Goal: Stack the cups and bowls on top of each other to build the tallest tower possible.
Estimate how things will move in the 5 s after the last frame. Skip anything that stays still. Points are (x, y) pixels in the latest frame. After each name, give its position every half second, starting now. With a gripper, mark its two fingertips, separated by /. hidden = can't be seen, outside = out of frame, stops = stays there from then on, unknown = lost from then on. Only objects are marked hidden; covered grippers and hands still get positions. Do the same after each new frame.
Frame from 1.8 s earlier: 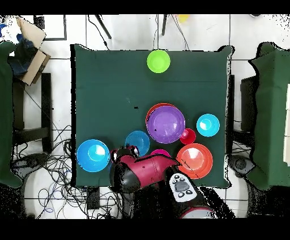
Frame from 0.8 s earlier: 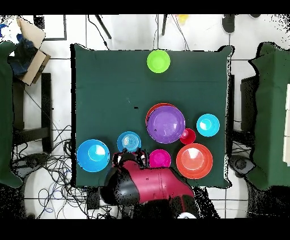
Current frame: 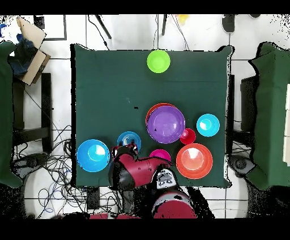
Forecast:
gripper: (122, 141)/(130, 140) (127, 143)/(135, 142) (127, 143)/(135, 142) (128, 143)/(136, 141) (129, 142)/(137, 141) (131, 143)/(139, 141) (131, 144)/(139, 143) (134, 146)/(142, 145) (139, 147)/(147, 146) (136, 145)/(143, 143) (138, 143)/(139, 143)

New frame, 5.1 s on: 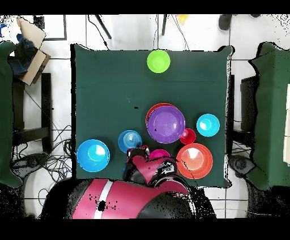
small blue bowl: (130, 142) (130, 145) (132, 147) (131, 143) (127, 139) (133, 118) (136, 101) (145, 104) (161, 124) (150, 133) (148, 137)
gripper: (138, 143)/(139, 142) (138, 140)/(139, 140) (143, 142)/(143, 142) (145, 143)/(145, 143) (141, 139)/(141, 139) (149, 120)/(149, 120) (151, 99)/(151, 99) (160, 103)/(160, 103) (174, 120)/(174, 120) (165, 130)/(165, 130) (159, 131)/(159, 131)

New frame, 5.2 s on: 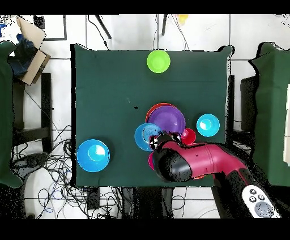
small blue bowl: (149, 137) (155, 136) (159, 134) (163, 128) (168, 125) stops
gripper: (163, 131)/(163, 131) (170, 130)/(170, 130) (174, 129)/(174, 129) (174, 122)/(176, 122) (170, 119)/(180, 119) (166, 119)/(175, 118) (163, 121)/(173, 120) (148, 126)/(157, 123) (134, 132)/(143, 129) (131, 139)/(139, 137) (124, 149)/(132, 146)

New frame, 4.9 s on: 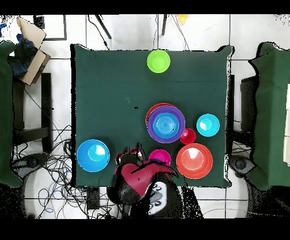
gripper: (126, 147)/(134, 144) (123, 154)/(131, 151) (126, 160)/(134, 158) (141, 156)/(150, 157) (139, 148)/(149, 150) (117, 140)/(127, 142) (100, 141)/(110, 142) (96, 136)/(106, 136) (104, 134)/(114, 135) (111, 137)/(120, 138) (115, 141)/(123, 142)

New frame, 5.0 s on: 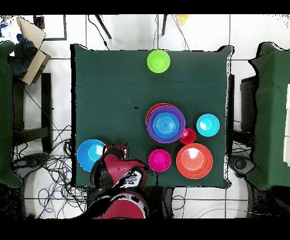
large blue bowl: (93, 156) (93, 156) (93, 156) (93, 156) (93, 156) (93, 156) (96, 155) (103, 153) (106, 153) stops
gripper: (115, 141)/(123, 142) (112, 140)/(121, 141) (112, 136)/(122, 137) (107, 136)/(116, 136) (97, 140)/(107, 138) (93, 147)/(101, 145) (97, 154)/(105, 151) (104, 152)/(112, 150) (105, 150)/(113, 147) (108, 143)/(116, 141) (113, 136)/(122, 135)

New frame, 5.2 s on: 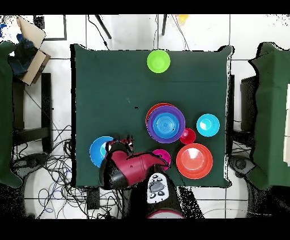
large blue bowl: (106, 153) (106, 153) (103, 156) stops
gripper: (116, 135)/(125, 134) (120, 138)/(128, 137) (118, 141)/(126, 139) (118, 140)/(126, 139) (120, 138)/(129, 137) (116, 138)/(125, 136) (102, 148)/(110, 145) (107, 148)/(115, 145) (113, 142)/(122, 140) (113, 138)/(122, 136) (113, 143)/(121, 141)

